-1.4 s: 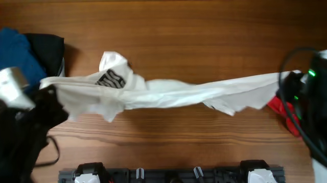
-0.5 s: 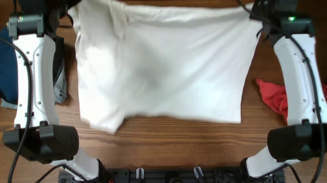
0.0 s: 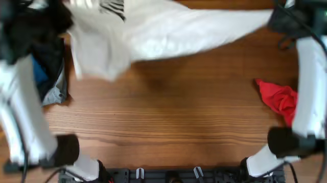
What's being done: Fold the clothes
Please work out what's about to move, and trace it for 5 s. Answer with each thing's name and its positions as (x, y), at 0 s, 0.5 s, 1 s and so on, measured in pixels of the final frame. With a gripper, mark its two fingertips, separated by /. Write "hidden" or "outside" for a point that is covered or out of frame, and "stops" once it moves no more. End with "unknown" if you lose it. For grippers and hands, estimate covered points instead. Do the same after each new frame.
white T-shirt with black lettering: (148, 29) (150, 44) (152, 58) (154, 72) (152, 66) (152, 64) (152, 64) (152, 64) (152, 64) (165, 73) (167, 74)
robot's left gripper: (72, 14)/(72, 14) (96, 99)/(96, 99) (84, 116)/(84, 116) (82, 105)/(82, 105) (74, 85)/(74, 85) (76, 76)/(76, 76) (70, 85)/(86, 69) (86, 91)/(103, 77) (90, 105)/(107, 91) (91, 120)/(92, 120) (87, 121)/(87, 120)
robot's right gripper: (286, 20)/(286, 20) (243, 80)/(243, 80) (262, 107)/(262, 107) (262, 90)/(262, 90) (252, 76)/(252, 76) (251, 65)/(251, 65) (239, 65)/(262, 71) (232, 79)/(254, 85) (232, 88)/(242, 91) (249, 109)/(249, 109) (252, 112)/(252, 112)

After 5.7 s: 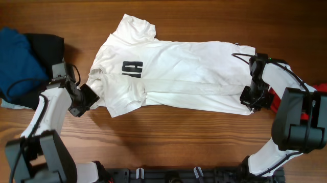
white T-shirt with black lettering: (167, 74) (165, 78) (162, 83) (160, 86) (160, 86) (160, 85) (162, 84) stops
red garment: (297, 105) (297, 105) (297, 105) (297, 105) (297, 105) (297, 105) (297, 105) (298, 105) (300, 106) (307, 108) (308, 109)
robot's left gripper: (87, 109)/(96, 100) (78, 117)/(78, 117) (64, 122)/(77, 111) (83, 109)/(93, 99) (98, 108)/(108, 101) (102, 100)/(102, 100) (92, 88)/(102, 82) (103, 94)/(109, 91) (111, 108)/(115, 105) (109, 110)/(114, 107) (109, 114)/(114, 110)
robot's right gripper: (253, 111)/(253, 111) (253, 111)/(254, 111) (254, 112)/(254, 112) (254, 112)/(255, 112) (254, 112)/(255, 112) (254, 112)/(255, 112) (253, 111)/(256, 112) (251, 97)/(265, 103) (273, 101)/(273, 101) (296, 106)/(296, 107) (267, 74)/(269, 75)

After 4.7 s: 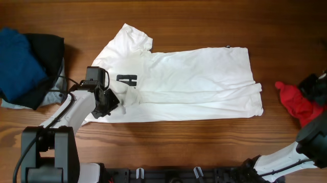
robot's left gripper: (109, 111)/(114, 107) (109, 113)/(114, 110) (109, 114)/(115, 108) (109, 114)/(115, 108) (109, 114)/(116, 108) (109, 114)/(116, 108) (107, 117)/(114, 111) (107, 117)/(114, 111) (107, 117)/(114, 111) (107, 117)/(114, 112) (93, 101)/(114, 87)
robot's right gripper: (302, 91)/(303, 91) (234, 79)/(236, 79) (186, 105)/(188, 104) (178, 110)/(179, 109) (178, 104)/(179, 103) (195, 89)/(200, 88) (218, 94)/(222, 94) (205, 105)/(210, 105) (200, 95)/(205, 95) (203, 85)/(208, 85) (212, 78)/(237, 79)

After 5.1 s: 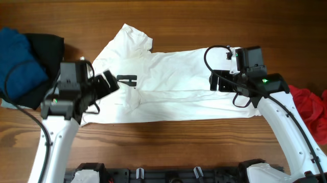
white T-shirt with black lettering: (163, 84) (163, 84) (163, 84) (163, 84) (163, 85) (163, 85) (163, 85) (163, 85) (164, 87) (165, 94) (164, 101)
robot's left gripper: (92, 91)/(115, 79) (90, 41)/(112, 34) (97, 44)/(117, 40) (110, 51)/(120, 50) (114, 54)/(114, 54) (111, 58)/(111, 58) (111, 59)/(111, 59) (111, 60)/(111, 60) (110, 63)/(110, 63) (105, 72)/(105, 72) (95, 86)/(95, 86)
robot's right gripper: (211, 79)/(236, 80) (211, 83)/(236, 84) (210, 84)/(235, 86) (210, 84)/(235, 87) (214, 76)/(239, 80) (231, 43)/(251, 48) (236, 44)/(251, 48) (240, 45)/(243, 45) (251, 50)/(251, 50) (256, 72)/(256, 72) (255, 88)/(255, 88)

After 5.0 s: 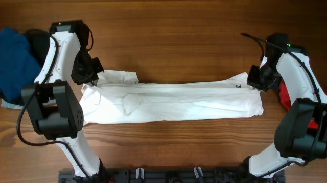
robot's left gripper: (95, 86)/(95, 86) (99, 105)/(100, 105) (88, 95)/(101, 90) (90, 79)/(107, 71) (102, 80)/(105, 78) (102, 78)/(102, 78) (103, 102)/(103, 102) (97, 111)/(97, 111) (94, 97)/(94, 97) (89, 105)/(99, 100) (96, 114)/(104, 109)
robot's right gripper: (255, 88)/(255, 88) (255, 98)/(263, 101) (242, 90)/(252, 93) (233, 86)/(243, 89) (233, 86)/(243, 89) (233, 86)/(243, 89) (233, 86)/(243, 89) (233, 86)/(243, 89) (233, 86)/(243, 89) (234, 87)/(244, 90) (234, 90)/(243, 93)

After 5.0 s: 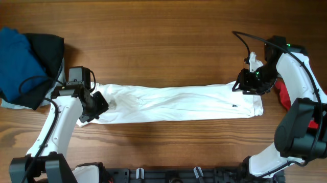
white T-shirt with black lettering: (167, 104) (167, 104) (167, 104) (166, 104) (181, 102) (187, 101) (176, 103) stops
robot's left gripper: (96, 114)/(104, 109) (98, 109)/(105, 105) (86, 112)/(108, 98) (86, 113)/(108, 99) (85, 113)/(106, 98) (79, 114)/(100, 98) (80, 118)/(102, 102) (81, 119)/(102, 103) (87, 114)/(108, 100) (105, 110)/(126, 101) (128, 112)/(137, 110)
robot's right gripper: (234, 90)/(243, 93) (251, 86)/(267, 93) (248, 97)/(264, 100) (240, 99)/(247, 100) (261, 102)/(261, 102) (244, 84)/(244, 84) (211, 98)/(212, 98) (191, 97)/(205, 96) (204, 85)/(222, 86) (208, 87)/(226, 88) (209, 88)/(227, 88)

